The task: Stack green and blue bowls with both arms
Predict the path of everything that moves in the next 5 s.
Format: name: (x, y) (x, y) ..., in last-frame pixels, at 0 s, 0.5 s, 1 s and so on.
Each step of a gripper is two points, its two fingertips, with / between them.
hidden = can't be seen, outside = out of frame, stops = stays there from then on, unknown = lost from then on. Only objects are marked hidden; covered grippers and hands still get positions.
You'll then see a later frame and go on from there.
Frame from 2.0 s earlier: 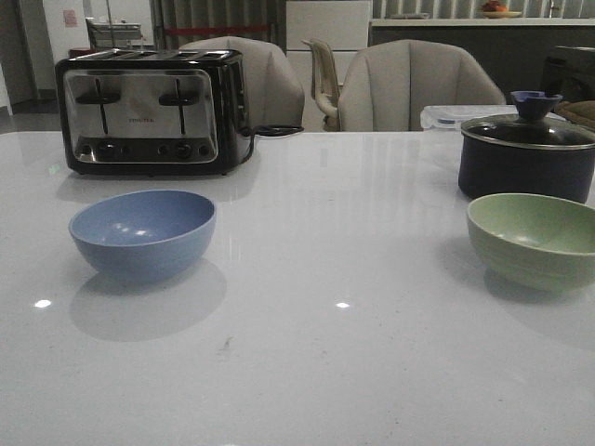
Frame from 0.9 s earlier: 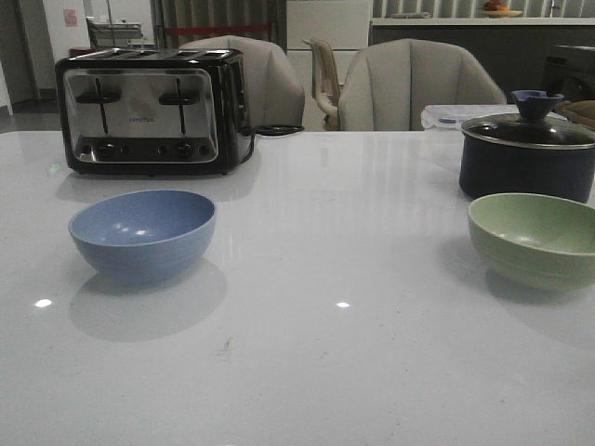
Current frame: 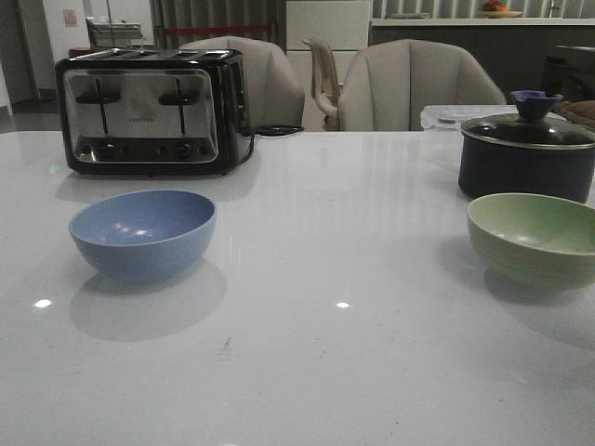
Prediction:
green bowl: (541, 242) (541, 242) (541, 242) (541, 242) (541, 242) (541, 242) (544, 220) (549, 172) (509, 114) (471, 99) (370, 186)
robot's right gripper: outside outside outside outside outside (587, 246)/outside outside outside (570, 110)/(591, 113) (515, 101)/(535, 104) (414, 183)/(430, 185)

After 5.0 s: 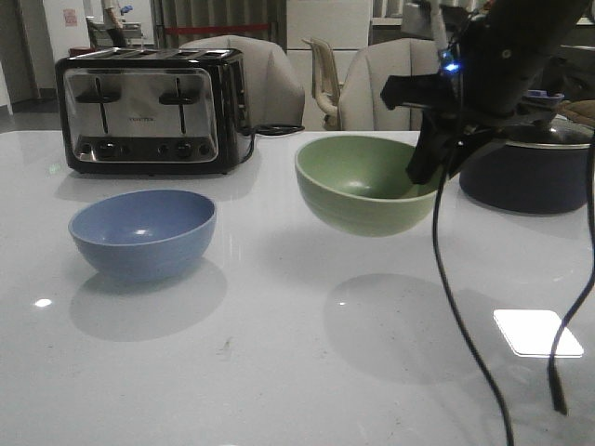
green bowl: (370, 185) (335, 242) stops
blue bowl: (142, 235) (142, 235) (142, 235) (142, 235) (142, 235) (142, 235) (142, 235) (110, 216) (209, 203) (309, 189) (331, 220)
robot's left gripper: outside outside outside outside outside/(41, 147) (57, 191)/(104, 203) (93, 233)/(119, 241) (68, 195)/(79, 199) (169, 63)/(181, 65) (271, 157)/(282, 159) (270, 192)/(305, 197)
robot's right gripper: (415, 182)/(431, 184) (378, 237)/(393, 237) (366, 232)/(401, 232) (423, 137)/(464, 134) (587, 80)/outside outside outside stops

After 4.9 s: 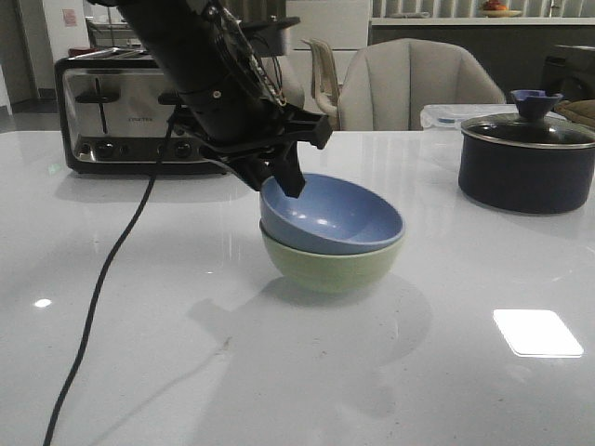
robot's left gripper: (274, 193)/(300, 197) (242, 116)/(285, 121) (100, 16)/(151, 17) outside outside outside outside outside outside outside outside

